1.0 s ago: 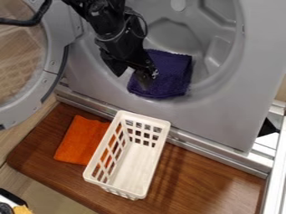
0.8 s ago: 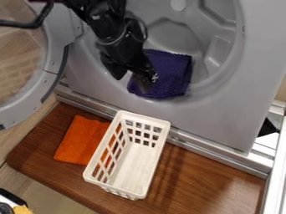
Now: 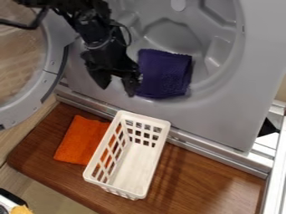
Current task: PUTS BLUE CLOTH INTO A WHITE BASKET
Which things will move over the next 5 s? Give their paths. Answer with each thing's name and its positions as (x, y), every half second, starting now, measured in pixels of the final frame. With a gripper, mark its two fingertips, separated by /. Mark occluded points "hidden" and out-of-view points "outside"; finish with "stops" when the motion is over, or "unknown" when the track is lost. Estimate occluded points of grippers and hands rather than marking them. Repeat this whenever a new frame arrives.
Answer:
dark blue cloth: (162, 74) (162, 74) (161, 74) (161, 74) (155, 72) (138, 69) (135, 95) (139, 123) (140, 136) (136, 146) (133, 146)
black robot gripper: (104, 89)/(131, 96) (116, 90)/(143, 96) (125, 90)/(145, 95) (127, 91)/(139, 95) (123, 85)/(132, 88) (111, 81)/(121, 85) (105, 108)/(113, 111) (109, 137)/(116, 141) (109, 153)/(116, 157) (105, 166)/(113, 170) (99, 159)/(111, 164)

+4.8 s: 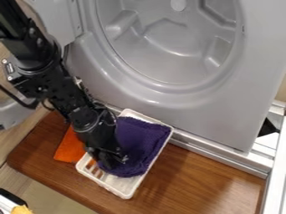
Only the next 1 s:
black robot gripper: (102, 165)/(111, 169) (95, 149)/(111, 157) (88, 134)/(110, 145)

